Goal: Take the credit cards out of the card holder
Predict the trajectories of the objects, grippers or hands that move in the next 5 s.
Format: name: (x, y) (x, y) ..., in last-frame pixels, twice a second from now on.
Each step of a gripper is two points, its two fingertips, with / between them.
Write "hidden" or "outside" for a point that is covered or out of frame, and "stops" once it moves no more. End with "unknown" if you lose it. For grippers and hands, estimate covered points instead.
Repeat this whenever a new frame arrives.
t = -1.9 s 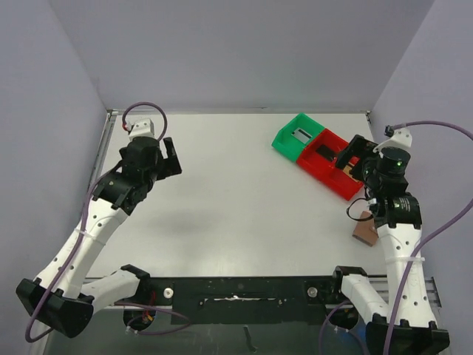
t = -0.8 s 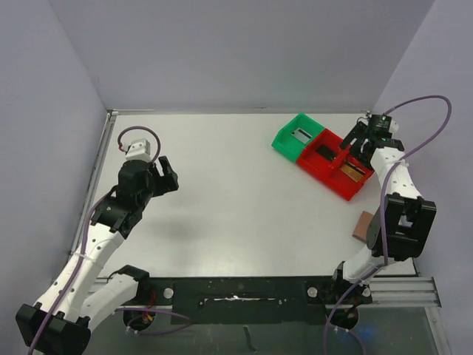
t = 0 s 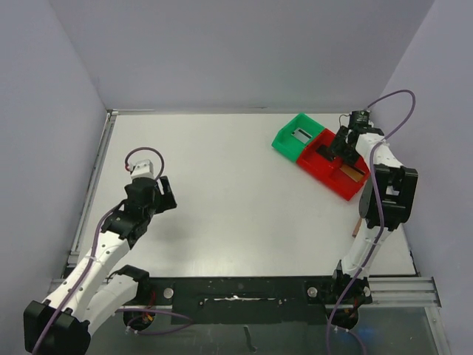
green and red bin set: (324, 156) (313, 156) (301, 155) (271, 156) (252, 159) (243, 167) (240, 171) stops
brown card holder: (368, 229) hidden hidden (368, 229) (368, 229) (368, 229) (368, 229) (368, 229) (368, 229) (367, 227) (353, 223)
silver card: (302, 135) (290, 137) (277, 139) (243, 146) (222, 152) (212, 160) (209, 164) stops
black card: (326, 152) (316, 152) (305, 152) (273, 152) (253, 155) (243, 162) (241, 166) stops
gold card: (353, 172) (343, 169) (333, 167) (302, 160) (283, 158) (273, 164) (271, 168) stops
robot's right gripper: (330, 156)/(341, 162) (331, 157)/(337, 161) (315, 157)/(321, 159) (282, 153)/(287, 154) (266, 155)/(272, 155) (254, 165)/(260, 165) (248, 168)/(262, 169) (329, 156)/(346, 168) (375, 210)/(387, 228) (370, 222)/(380, 236) (353, 215)/(360, 223)

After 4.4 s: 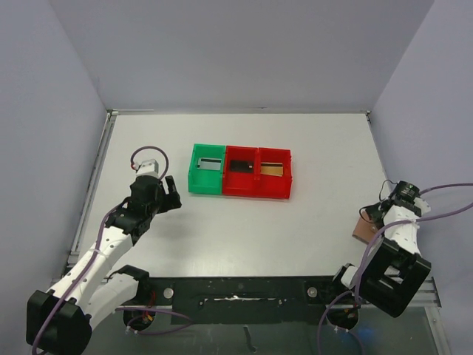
brown card holder: (368, 229) (359, 222) (315, 226) (269, 230) (257, 232) stops
robot's left gripper: (159, 199)/(178, 195) (161, 200)/(179, 196) (161, 201)/(180, 197) (165, 202)/(185, 198) (175, 203)/(192, 196) (191, 214)/(202, 206) (199, 223)/(210, 216) (202, 224)/(211, 218) (205, 224)/(214, 220) (207, 224)/(216, 220) (209, 223)/(218, 220)
robot's right gripper: (372, 221)/(382, 237) (360, 218)/(367, 228) (309, 211)/(317, 215) (268, 226)/(276, 228) (244, 217)/(262, 219) (258, 218)/(281, 220) (249, 225)/(268, 223) (249, 226)/(263, 223) (253, 225)/(264, 223) (250, 225)/(258, 223) (253, 227)/(257, 226)

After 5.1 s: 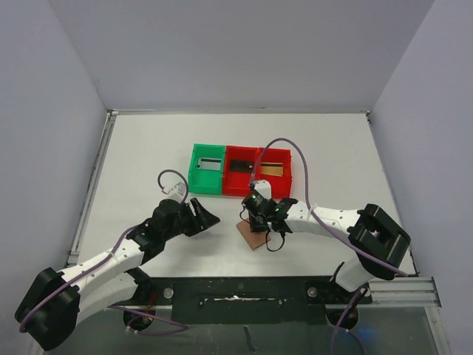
brown card holder: (253, 232) (253, 232) (255, 233) (257, 233) (257, 234) (257, 234) (257, 234) (257, 234) (254, 234) (247, 231) (238, 229)
robot's left gripper: (210, 223)/(219, 220) (222, 227)/(233, 224) (237, 230)/(248, 227) (245, 229)/(249, 228) (245, 229)/(249, 228) (245, 229)/(249, 228) (245, 229)/(248, 228) (244, 230)/(247, 229) (236, 226)/(248, 223) (208, 216)/(223, 210) (207, 226)/(220, 220)
robot's right gripper: (253, 227)/(257, 226) (255, 226)/(258, 226) (256, 226)/(257, 226) (260, 226)/(261, 226) (275, 224)/(285, 227) (254, 224)/(269, 223) (267, 225)/(274, 226) (269, 226)/(272, 226) (266, 225)/(266, 225) (257, 222)/(257, 222) (246, 216)/(246, 216)

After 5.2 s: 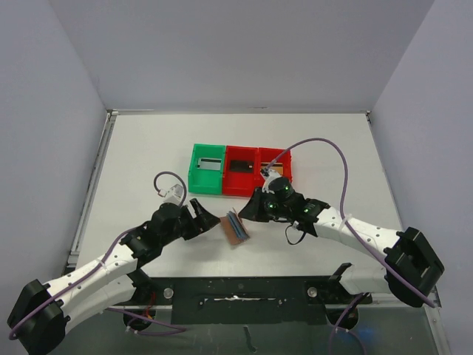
robot's left gripper: (206, 226)/(219, 220) (202, 227)/(214, 221) (217, 220)/(227, 217) (223, 220)/(232, 218) (230, 221)/(237, 219) (225, 218)/(234, 216) (242, 222)/(248, 221) (254, 228)/(259, 228) (253, 232)/(258, 231) (243, 229)/(251, 228) (224, 218)/(234, 217)
robot's right gripper: (239, 216)/(239, 216) (243, 212)/(243, 212) (266, 227)/(266, 228) (266, 231)/(267, 231) (266, 230)/(266, 230) (266, 229)/(266, 230) (266, 229)/(266, 229) (268, 219)/(275, 222) (259, 209)/(259, 209) (258, 223)/(259, 223) (257, 223)/(258, 223)

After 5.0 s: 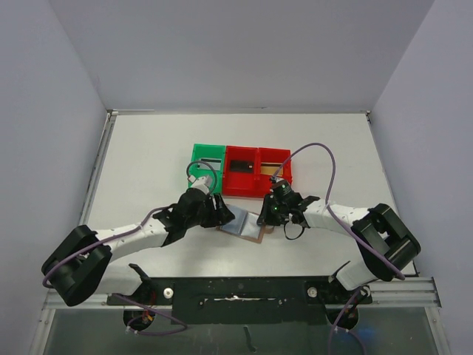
robot's left gripper: (224, 218)/(234, 216) (226, 224)/(234, 223) (231, 223)/(237, 222) (231, 225)/(240, 224) (224, 219)/(236, 217) (229, 223)/(240, 223) (223, 220)/(236, 219) (226, 221)/(239, 221) (230, 223)/(240, 223) (232, 223)/(244, 224) (238, 222)/(251, 223)

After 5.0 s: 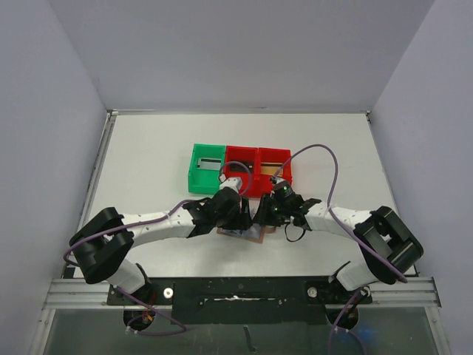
robot's left gripper: (239, 222)/(252, 223) (239, 222)/(252, 223) (239, 222)/(252, 223) (237, 221)/(251, 223) (240, 214)/(250, 214) (249, 234)/(254, 234) (249, 242)/(254, 243) (258, 241)/(263, 242) (255, 230)/(262, 232) (204, 211)/(214, 209) (206, 215)/(215, 212)
robot's right gripper: (254, 222)/(259, 222) (254, 216)/(265, 218) (253, 213)/(266, 216) (256, 220)/(262, 222) (259, 223)/(263, 223) (259, 225)/(259, 225) (252, 230)/(252, 230) (260, 222)/(262, 222) (251, 203)/(256, 203) (236, 210)/(241, 211) (233, 216)/(238, 218)

